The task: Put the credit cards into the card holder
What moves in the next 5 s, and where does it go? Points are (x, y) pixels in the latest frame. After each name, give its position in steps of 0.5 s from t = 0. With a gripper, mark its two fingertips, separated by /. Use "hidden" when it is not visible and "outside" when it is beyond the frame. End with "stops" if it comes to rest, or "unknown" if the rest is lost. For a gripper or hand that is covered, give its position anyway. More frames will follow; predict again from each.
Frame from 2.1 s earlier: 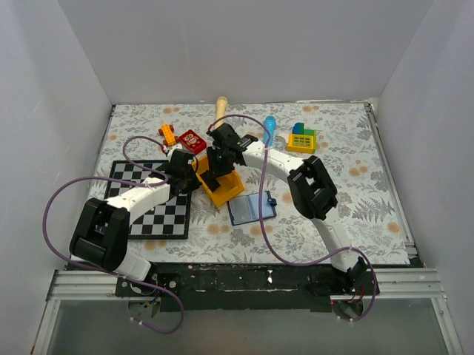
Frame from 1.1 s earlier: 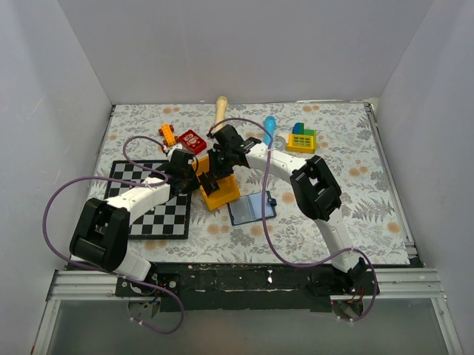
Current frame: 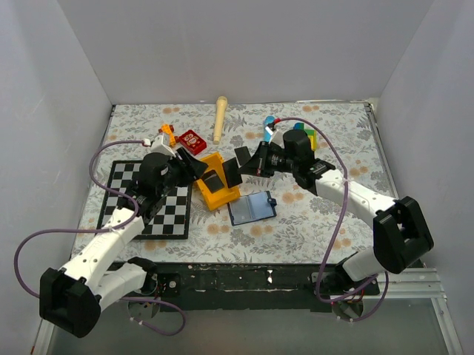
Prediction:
black credit card: (232, 172) (226, 166) (227, 166) (232, 171) (235, 173) (241, 176) (265, 196) (269, 198) (270, 200) (272, 202) (263, 204)
robot's left gripper: (197, 169)/(207, 164) (209, 166)/(216, 163) (218, 166)/(221, 165) (230, 169)/(231, 169) (233, 171)/(233, 171) (231, 173)/(234, 173) (223, 180)/(224, 180) (225, 208)/(226, 208) (197, 204)/(197, 204) (203, 191)/(204, 191) (219, 213)/(220, 213)
robot's right gripper: (238, 170)/(238, 170) (235, 163)/(235, 163) (235, 164)/(235, 164) (236, 168)/(236, 169) (237, 170)/(237, 170) (242, 172)/(242, 172) (267, 193)/(267, 193) (271, 196)/(271, 196) (272, 198)/(272, 198) (274, 199)/(274, 199) (262, 203)/(262, 203)

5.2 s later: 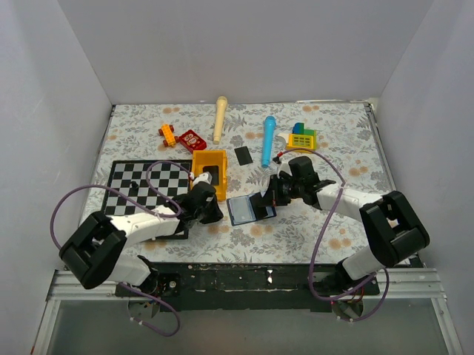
robot's left gripper: (222, 214)/(223, 214) (223, 214)/(224, 213) (224, 214)/(225, 214) (226, 213)/(227, 213) (228, 211)/(229, 211) (228, 211)/(229, 211) (223, 212)/(224, 212) (222, 211)/(223, 211) (223, 210)/(224, 210) (227, 208)/(228, 208) (229, 208)/(230, 207)

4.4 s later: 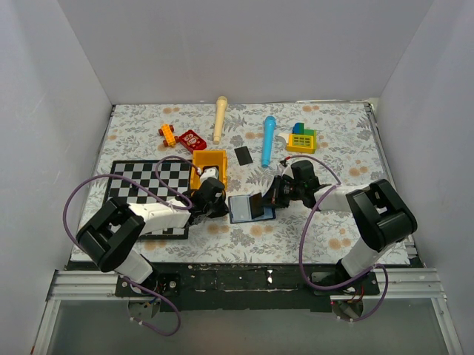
robot's right gripper: (258, 203)/(258, 203) (258, 203)/(258, 203) (257, 204)/(257, 204) (256, 204)/(256, 204) (256, 204)/(256, 204) (257, 204)/(257, 204) (258, 204)/(258, 204) (257, 202)/(257, 202) (255, 201)/(255, 201) (252, 201)/(252, 201) (248, 203)/(248, 203)

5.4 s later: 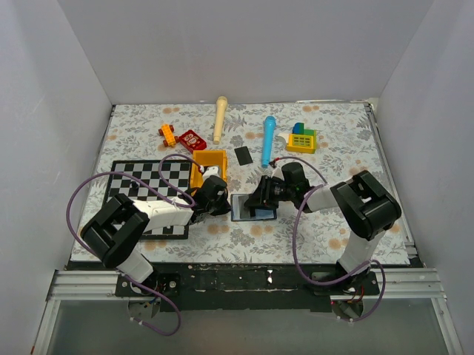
blue folding card holder: (253, 207) (255, 207) (256, 208) (258, 208) (259, 208) (260, 207) (263, 207) (263, 206) (263, 206) stops
robot's left gripper: (229, 207)/(230, 206) (230, 207)/(231, 207) (231, 206)/(232, 206) (233, 205)/(234, 205) (235, 206)/(235, 205) (236, 207)/(237, 207) (239, 209)/(240, 209) stops
robot's right gripper: (245, 204)/(249, 206) (255, 205)/(262, 206) (262, 207)/(262, 207) (261, 206)/(261, 206) (257, 206)/(257, 206) (255, 205)/(255, 205) (258, 192)/(264, 192) (280, 203)/(295, 203) (288, 207)/(298, 206) (282, 203)/(294, 202) (281, 197)/(293, 197)

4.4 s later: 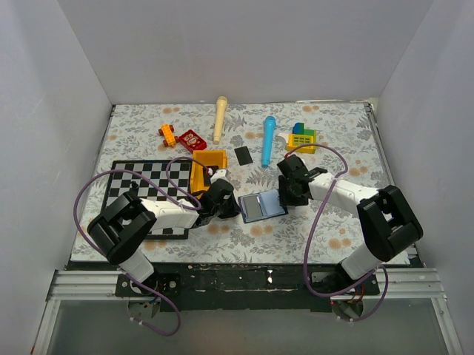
black credit card: (253, 207) (252, 206) (251, 205) (251, 205) (252, 204) (254, 200) stops
robot's right gripper: (283, 204)/(294, 204) (281, 198)/(294, 198) (280, 192)/(294, 192) (274, 186)/(287, 185) (266, 185)/(280, 184) (277, 187)/(288, 186) (283, 189)/(294, 189) (289, 191)/(299, 192) (288, 196)/(294, 197) stops

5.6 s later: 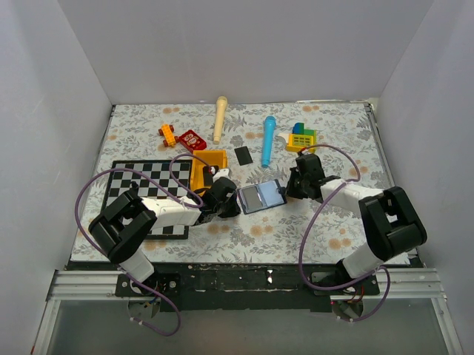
black credit card: (252, 199) (262, 196) (259, 200) (254, 200) hidden hidden hidden hidden hidden hidden hidden
blue folding card holder: (262, 197) (269, 194) (263, 197) (256, 198) (258, 200) (258, 200) (257, 198) (255, 198) (252, 197) stops
robot's left gripper: (239, 210)/(240, 210) (239, 210)/(240, 210) (239, 210)/(240, 210) (238, 211)/(239, 211) (236, 212)/(237, 212) (229, 214)/(230, 214) (253, 181)/(254, 181) (253, 194)/(254, 194) (245, 194)/(246, 194) (247, 197)/(248, 197) (254, 200)/(254, 200)
robot's right gripper: (285, 192)/(285, 192) (289, 187)/(289, 187) (278, 190)/(278, 190) (257, 189)/(257, 189) (246, 196)/(247, 196) (247, 187)/(253, 186) (274, 203)/(282, 205) (272, 200)/(280, 204) (262, 198)/(268, 202) (257, 193)/(263, 198) (257, 191)/(259, 193)

